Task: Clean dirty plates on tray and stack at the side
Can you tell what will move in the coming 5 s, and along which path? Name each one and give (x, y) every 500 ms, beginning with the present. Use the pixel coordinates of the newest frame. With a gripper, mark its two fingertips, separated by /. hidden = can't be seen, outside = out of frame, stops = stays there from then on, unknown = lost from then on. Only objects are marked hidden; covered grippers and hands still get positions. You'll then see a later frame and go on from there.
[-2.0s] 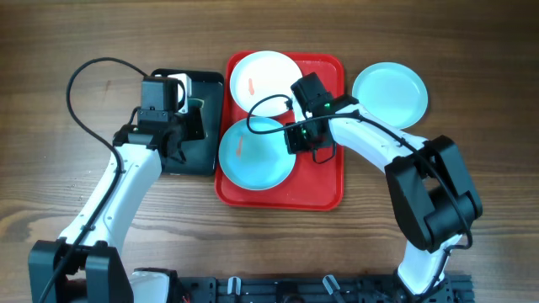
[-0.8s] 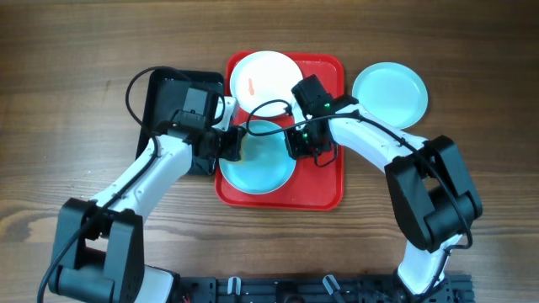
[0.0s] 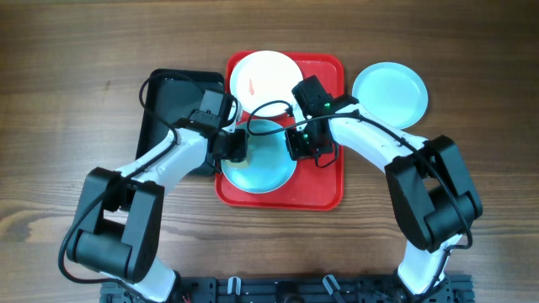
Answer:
green and yellow sponge: (238, 149) (242, 146) (245, 146) (250, 146) (261, 153) (272, 158) (280, 160) (277, 160) (242, 146) (202, 126) (157, 132)
robot's left gripper: (241, 148)/(241, 148) (245, 144)/(246, 144) (247, 143)/(247, 143) (250, 143)/(251, 143) (268, 153)/(268, 153) (276, 159)/(277, 159) (285, 160)/(285, 160) (286, 159)/(286, 159) (251, 149)/(251, 149) (194, 126)/(194, 126) (144, 129)/(145, 128)

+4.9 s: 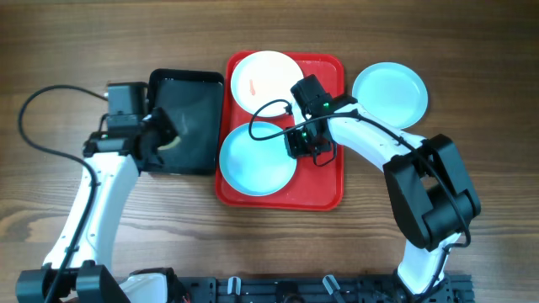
light blue plate: (258, 159) (259, 160) (249, 131) (233, 86) (194, 76) (176, 72) (206, 71) (266, 69) (327, 68) (354, 76) (373, 86)
green and yellow sponge: (168, 131) (125, 134) (113, 134) (115, 133) (115, 133) (116, 134) (122, 130) (132, 124) (142, 118) stops
robot's left gripper: (163, 127)/(163, 126) (110, 128)/(110, 128) (106, 128)/(106, 128) (107, 129)/(107, 129) (108, 131)/(108, 130) (108, 131)/(108, 131) (108, 131)/(108, 131) (108, 131)/(108, 131) (136, 116)/(136, 116) (144, 115)/(144, 115) (145, 117)/(145, 117)
robot's right gripper: (289, 153)/(295, 152) (292, 153)/(293, 153) (298, 142)/(298, 142) (273, 82)/(273, 82) (226, 69)/(226, 68) (201, 47)/(201, 46) (185, 62)/(185, 61) (230, 70)/(230, 69) (356, 72)/(357, 72) (419, 96)/(419, 96) (421, 103)/(432, 108)

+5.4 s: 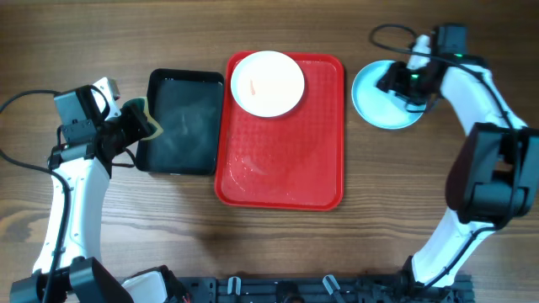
white plate: (267, 83) (267, 83) (267, 84) (266, 85) (279, 126) (278, 138) stops
green and yellow sponge: (147, 119) (147, 119) (147, 119) (147, 119) (147, 119) (149, 120) (191, 118) (218, 118) (240, 119) (253, 121) (252, 124)
robot's left gripper: (144, 117)/(145, 117) (144, 116)/(144, 116) (144, 116)/(144, 116) (144, 117)/(145, 117) (145, 118)/(145, 118) (145, 118)/(145, 118) (191, 114)/(191, 114) (243, 104)/(243, 104) (254, 114)/(254, 114) (258, 115)/(258, 115) (257, 121)/(257, 121)
robot's right gripper: (373, 84)/(390, 91) (300, 73)/(320, 72) (292, 70)/(311, 68) (300, 76)/(300, 76) (319, 123)/(319, 123) (301, 131)/(326, 131) (298, 106)/(330, 107) (312, 110)/(325, 111) (309, 129)/(319, 129) (310, 133)/(314, 133) (313, 133)/(313, 133)

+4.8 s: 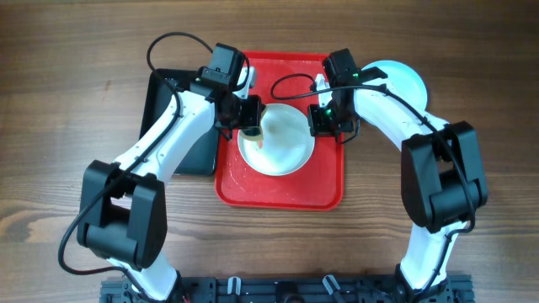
green and yellow sponge: (253, 122) (252, 126) (249, 135) (248, 137) stops
robot's left gripper: (257, 118)/(257, 118) (256, 123)/(256, 123) (254, 132)/(254, 132) (253, 136)/(253, 136) stops

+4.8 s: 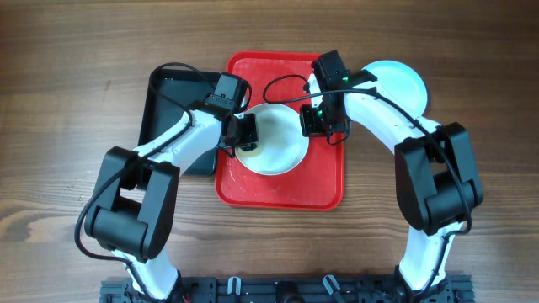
green and yellow sponge: (248, 139) (253, 140) (269, 140) (262, 129) (253, 120) (241, 118) (267, 119) (287, 124) (284, 125) (263, 108) (243, 90)
robot's left gripper: (251, 137)/(251, 137) (255, 137)/(255, 137) (274, 139)/(275, 139) (282, 138)/(282, 138) (247, 116)/(248, 116) (239, 116)/(239, 116) (281, 118)/(281, 118) (292, 123)/(292, 123) (290, 129)/(290, 129) (284, 130)/(284, 130) (242, 89)/(242, 89)

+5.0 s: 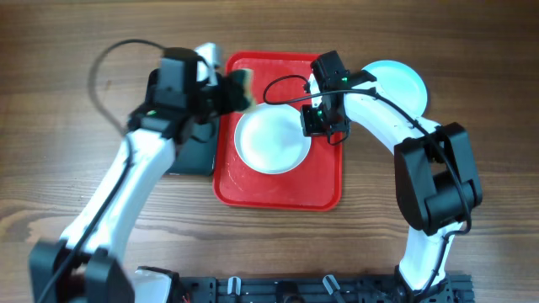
white plate: (273, 138) (273, 138) (273, 138) (272, 138) (270, 132) (248, 120) (215, 107) (196, 87) (187, 63) (185, 65) (201, 79)
green and yellow sponge: (243, 90) (206, 111) (175, 128) (171, 127) stops
robot's left gripper: (242, 89)/(242, 89) (180, 119)/(180, 119) (170, 120)/(182, 119) (138, 71)/(181, 66) stops
robot's right gripper: (308, 132)/(308, 132) (307, 131)/(308, 131) (307, 131)/(308, 131) (298, 132)/(308, 131) (303, 134)/(303, 134) (303, 95)/(303, 95) (251, 85)/(252, 85) (229, 75)/(229, 75) (213, 43)/(213, 43) (210, 41)/(211, 41) (239, 62)/(240, 61)

